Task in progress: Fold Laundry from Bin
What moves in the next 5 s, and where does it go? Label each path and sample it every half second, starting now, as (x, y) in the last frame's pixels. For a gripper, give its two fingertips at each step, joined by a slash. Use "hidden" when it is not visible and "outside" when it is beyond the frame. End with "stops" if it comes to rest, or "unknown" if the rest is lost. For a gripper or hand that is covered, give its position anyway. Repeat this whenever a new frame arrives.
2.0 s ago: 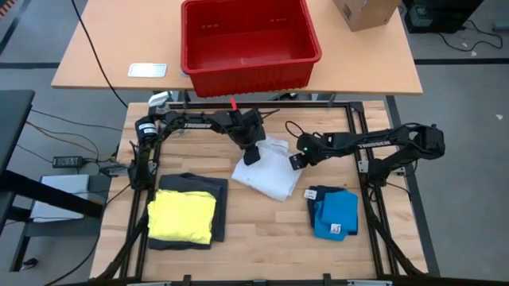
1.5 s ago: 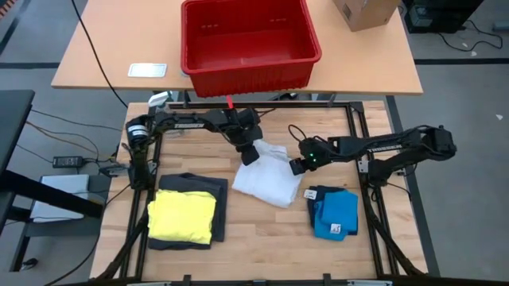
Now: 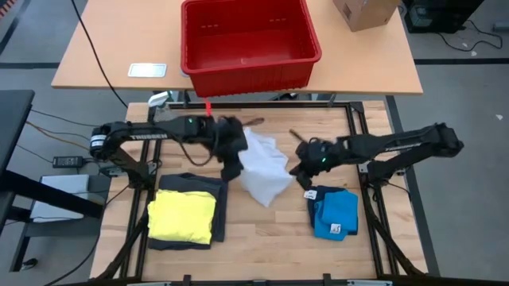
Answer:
white garment: (262, 168) (257, 173) (257, 174) (257, 174) (255, 175) (254, 175) (261, 169) (267, 165) (266, 184) (268, 202) (269, 205)
robot's left gripper: (243, 167)/(243, 167) (237, 202)/(237, 202) (235, 204)/(235, 205) (235, 177)/(237, 189) (237, 177)/(236, 195) (237, 189)/(235, 201) (243, 185)/(243, 185) (257, 168)/(257, 168) (245, 212)/(245, 212) (244, 231)/(244, 235) (231, 260)/(229, 268)
robot's right gripper: (290, 174)/(291, 173) (284, 200)/(287, 191) (284, 196)/(286, 184) (286, 189)/(287, 177) (279, 195)/(279, 182) (274, 191)/(277, 183) (280, 182)/(280, 181) (293, 159)/(294, 159) (292, 222)/(292, 222) (298, 262)/(300, 250) (294, 266)/(292, 249)

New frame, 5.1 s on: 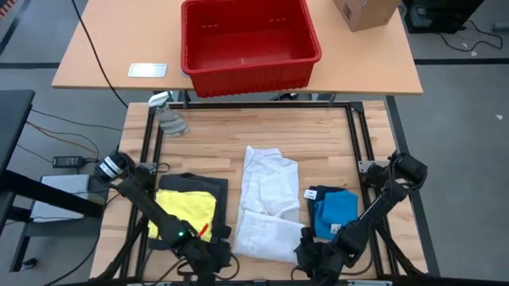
white garment: (270, 206) (270, 206) (270, 211) (272, 215) (272, 211) (272, 209) (273, 213) (271, 214) (273, 214) stops
robot's left gripper: (234, 257)/(231, 265) (243, 243)/(239, 256) (241, 250)/(239, 256) (245, 247)/(245, 247) (246, 216)/(246, 217) (249, 211)/(250, 213) (246, 220)/(247, 228) (242, 230)/(234, 244) (245, 230)/(238, 246) (250, 233)/(244, 247) (246, 244)/(246, 244)
robot's right gripper: (297, 268)/(294, 252) (296, 266)/(293, 250) (295, 263)/(294, 258) (303, 254)/(303, 253) (305, 221)/(306, 218) (281, 225)/(282, 222) (277, 228)/(277, 226) (293, 260)/(291, 247) (290, 258)/(289, 244) (288, 251)/(288, 241) (294, 258)/(293, 257)

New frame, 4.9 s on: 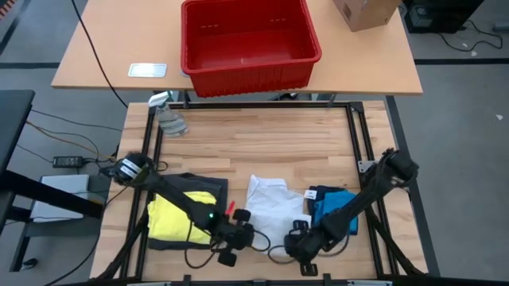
white garment: (277, 215) (275, 213) (273, 210) (269, 203) (265, 199) (270, 185) (274, 179) (279, 179) (283, 180) (286, 179) (287, 174)
robot's left gripper: (247, 243)/(247, 244) (254, 219)/(254, 219) (249, 197)/(249, 197) (248, 181)/(249, 183) (243, 165)/(246, 172) (254, 187)/(256, 194) (253, 193)/(259, 198) (256, 195)/(261, 200) (257, 193)/(261, 198) (260, 175)/(262, 180) (260, 166)/(260, 171)
robot's right gripper: (294, 256)/(294, 255) (294, 233)/(294, 233) (291, 204)/(293, 201) (280, 199)/(282, 195) (275, 209)/(276, 207) (276, 192)/(276, 192) (282, 181)/(283, 181) (294, 191)/(295, 191) (299, 195)/(299, 194) (289, 201)/(289, 200) (290, 190)/(290, 190)

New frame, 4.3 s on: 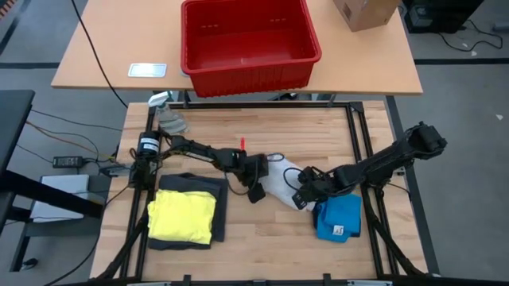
white garment: (285, 181) (287, 176) (288, 170) (289, 165) (287, 160) (289, 163) (293, 172) (288, 163) (282, 155) (276, 151) (271, 154)
folded bright blue garment: (338, 217) (341, 221) (343, 224) stops
folded dark navy garment: (335, 212) (335, 217) (335, 221) stops
robot's left gripper: (259, 186)/(261, 191) (260, 170)/(261, 174) (259, 159)/(260, 164) (262, 153)/(265, 157) (266, 168)/(269, 172) (267, 180)/(268, 181) (264, 165)/(264, 165) (264, 176)/(264, 176) (277, 172)/(277, 172) (276, 180)/(276, 180) (277, 173)/(277, 173)
robot's right gripper: (298, 192)/(299, 192) (283, 199)/(283, 199) (294, 178)/(295, 178) (293, 175)/(293, 175) (292, 169)/(292, 169) (295, 170)/(295, 169) (294, 191)/(294, 191) (287, 171)/(287, 171) (292, 167)/(293, 167) (281, 163)/(281, 162) (269, 169)/(270, 169)

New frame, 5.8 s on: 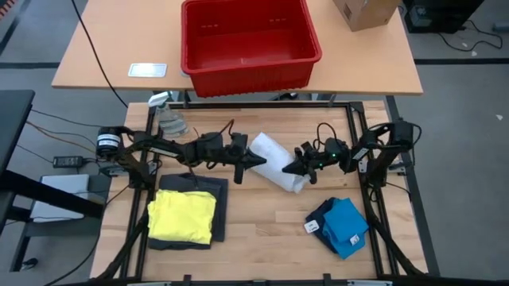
white garment: (278, 162) (277, 177) (280, 175) (281, 174) (288, 181) (291, 188) (288, 193) (284, 195) (282, 191) (281, 189) (278, 189)
robot's left gripper: (266, 160)/(266, 160) (268, 153)/(268, 154) (267, 142)/(267, 143) (266, 147)/(266, 148) (250, 153)/(250, 154) (244, 177)/(244, 178) (252, 171)/(253, 172) (254, 178)/(254, 178) (266, 170)/(266, 170) (273, 177)/(274, 182) (256, 176)/(258, 180)
robot's right gripper: (282, 170)/(282, 170) (284, 185)/(283, 185) (292, 187)/(292, 187) (294, 170)/(294, 170) (299, 186)/(299, 186) (314, 192)/(315, 191) (305, 192)/(305, 192) (291, 199)/(291, 199) (296, 181)/(296, 180) (293, 183)/(294, 183) (291, 188)/(291, 188)

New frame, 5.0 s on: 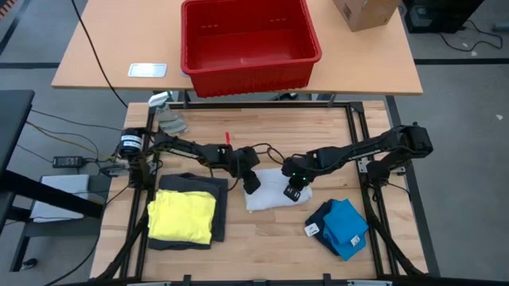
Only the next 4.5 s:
folded bright blue garment: (345, 229) (345, 229) (345, 229) (345, 229) (344, 230) (340, 233) (337, 235) (334, 231) (331, 224) (335, 220)
folded dark navy garment: (335, 227) (335, 227) (335, 227) (335, 227) (333, 229) (329, 232) (325, 235) (323, 231) (321, 224) (327, 220)
robot's left gripper: (256, 176)/(258, 180) (250, 164)/(251, 168) (245, 169)/(246, 176) (241, 170)/(242, 181) (238, 171)/(239, 181) (245, 155)/(248, 164) (245, 152)/(250, 159) (249, 147)/(254, 154) stops
robot's right gripper: (291, 188)/(291, 188) (307, 194)/(307, 193) (327, 217)/(330, 215) (339, 215)/(353, 204) (329, 222)/(344, 213) (330, 221)/(338, 216) (328, 223)/(330, 221) (326, 219)/(327, 217) (321, 212)/(322, 210) (325, 209)/(325, 207)

